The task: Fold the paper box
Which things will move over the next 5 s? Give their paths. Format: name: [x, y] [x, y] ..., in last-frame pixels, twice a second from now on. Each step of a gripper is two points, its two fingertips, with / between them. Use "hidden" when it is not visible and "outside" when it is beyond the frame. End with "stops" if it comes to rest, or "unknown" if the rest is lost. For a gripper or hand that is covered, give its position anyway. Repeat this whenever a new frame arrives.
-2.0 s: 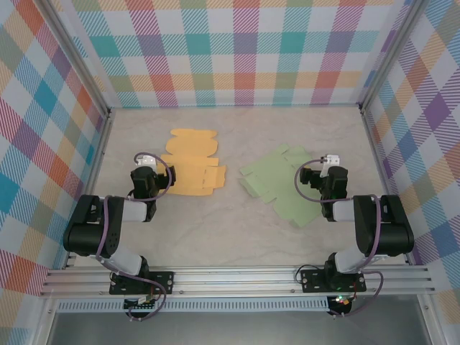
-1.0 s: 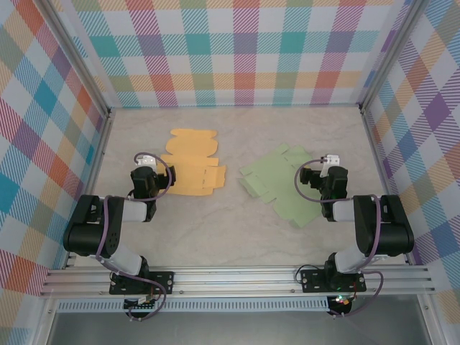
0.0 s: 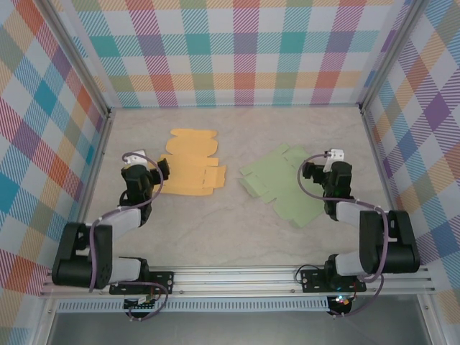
green paper box blank: [286, 183] [286, 183] [286, 183] [287, 184] [290, 189] [280, 184] [261, 173] [260, 170] [262, 167] [262, 164] [264, 170]
robot's left gripper: [135, 165]/[160, 160] [163, 160]/[185, 152] [222, 183]/[244, 177] [240, 190]/[258, 185] [248, 188]/[257, 186] [253, 171]/[253, 171] [233, 155]/[234, 155] [230, 152]/[230, 152] [233, 154]/[233, 154] [230, 156]/[230, 156] [225, 161]/[225, 161]
robot's right gripper: [310, 161]/[334, 163] [315, 159]/[340, 164] [316, 163]/[341, 168] [317, 163]/[342, 169] [317, 163]/[342, 169] [309, 163]/[334, 167] [300, 162]/[322, 162] [296, 164]/[315, 162] [303, 159]/[318, 159] [301, 162]/[312, 156] [301, 163]/[312, 155]

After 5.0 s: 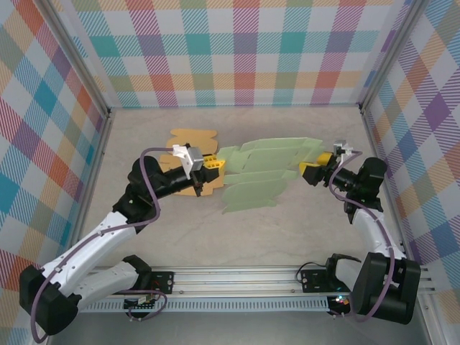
green paper box blank: [264, 170] [264, 170] [262, 170] [260, 167] [267, 166] [260, 170] [251, 175] [249, 179] [248, 181] [249, 180] [256, 179]
robot's left gripper: [224, 161]/[225, 161] [221, 160]/[221, 161] [221, 157]/[221, 158] [217, 144]/[229, 159] [214, 106]/[232, 135] [235, 113]/[243, 143] [233, 111]/[237, 138] [236, 116]/[238, 142] [237, 124]/[236, 148] [235, 135]/[235, 143] [232, 143]/[232, 143]
robot's right gripper: [301, 163]/[312, 155] [295, 171]/[303, 159] [297, 168]/[302, 162] [296, 169]/[296, 168] [289, 174]/[290, 173] [278, 174]/[278, 174] [277, 179]/[277, 178] [274, 182]/[274, 182] [273, 184]/[273, 183] [273, 182]/[274, 181] [276, 178]/[280, 172]

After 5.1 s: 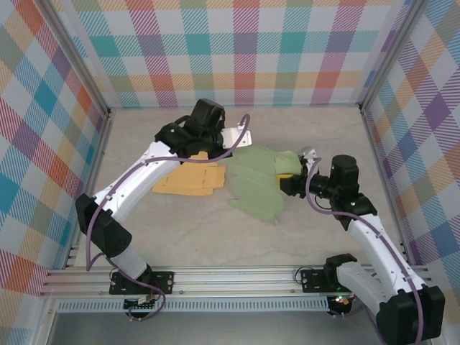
green paper box blank: [257, 178] [268, 177] [270, 181] [265, 192] [267, 188] [268, 183] [267, 175] [267, 178] stops
robot's left gripper: [233, 141]/[233, 142] [242, 149]/[242, 149] [248, 155]/[248, 155] [247, 161]/[247, 161] [249, 157]/[249, 157] [249, 153]/[249, 153] [248, 148]/[248, 148] [246, 153]/[247, 153] [250, 151]/[250, 151] [252, 152]/[252, 152] [254, 154]/[254, 154]
robot's right gripper: [276, 177]/[285, 169] [295, 158]/[317, 159] [298, 160]/[319, 165] [294, 153]/[310, 161] [289, 148]/[300, 156] [285, 147]/[292, 154] [280, 146]/[285, 152] [284, 146]/[290, 154] [280, 149]/[285, 156] [285, 150]/[293, 158] [301, 177]/[310, 185]

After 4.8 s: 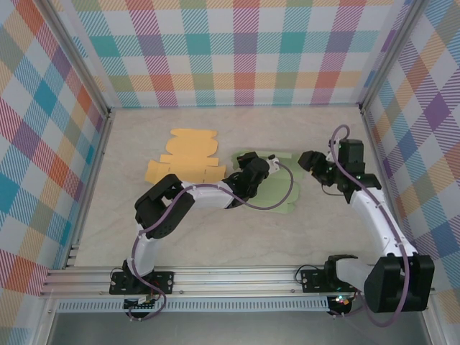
green paper box blank: [269, 179] [270, 180] [270, 180] [268, 181] [264, 183] [264, 185] [264, 183] [264, 179] [262, 179] [260, 180] [259, 180]
robot's right gripper: [299, 160]/[309, 168] [299, 180]/[308, 187] [295, 175]/[301, 180] [288, 168]/[292, 171] [285, 173]/[288, 176] [300, 170]/[306, 174] [318, 168]/[325, 174] [307, 159]/[311, 164] [297, 165]/[302, 169] [290, 174]/[295, 178] [283, 173]/[290, 177]

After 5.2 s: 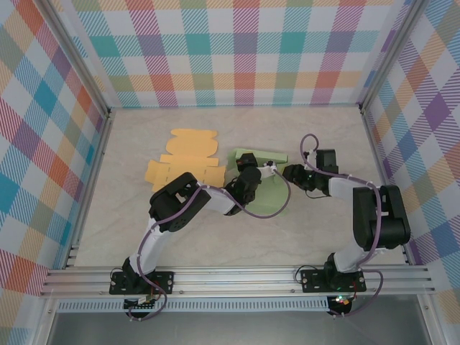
green paper box blank: [259, 180] [259, 180] [259, 179] [260, 177] [261, 175] [262, 172] [265, 173] [267, 183] [266, 189] stops
robot's left gripper: [248, 152]/[248, 152] [248, 152]/[248, 152] [248, 152]/[248, 152] [248, 154]/[248, 154] [249, 154]/[249, 155] [249, 157]/[249, 157] [252, 155]/[252, 156] [251, 158]/[251, 158] stops
robot's right gripper: [282, 174]/[289, 178] [279, 172]/[286, 175] [280, 169]/[288, 171] [281, 168]/[285, 169] [285, 167]/[288, 168] [284, 160]/[292, 161] [286, 162]/[294, 164] [289, 178]/[300, 180] [285, 173]/[297, 174] [283, 174]/[293, 175] [284, 174]/[291, 175]

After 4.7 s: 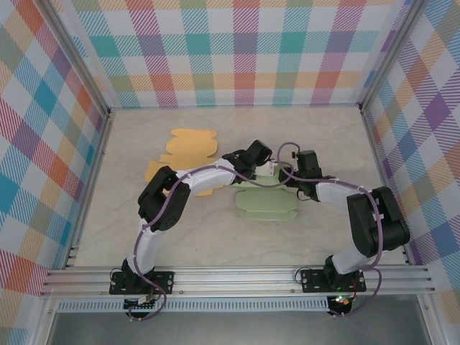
green paper box blank: [265, 190] [266, 191] [268, 187] [271, 183] [275, 184] [280, 186] stops
robot's left gripper: [248, 161]/[248, 161] [250, 158]/[250, 158] [246, 148]/[248, 156] [196, 135]/[224, 147] [176, 155]/[205, 151] [201, 160]/[225, 155] [207, 165]/[230, 161] [220, 164]/[245, 164] [224, 156]/[251, 156] [236, 162]/[262, 165] [234, 164]/[260, 165]
robot's right gripper: [283, 174]/[292, 175] [286, 174]/[290, 174] [289, 172]/[290, 172] [292, 171]/[293, 171] [297, 163]/[298, 163] [302, 166]/[303, 166] stops

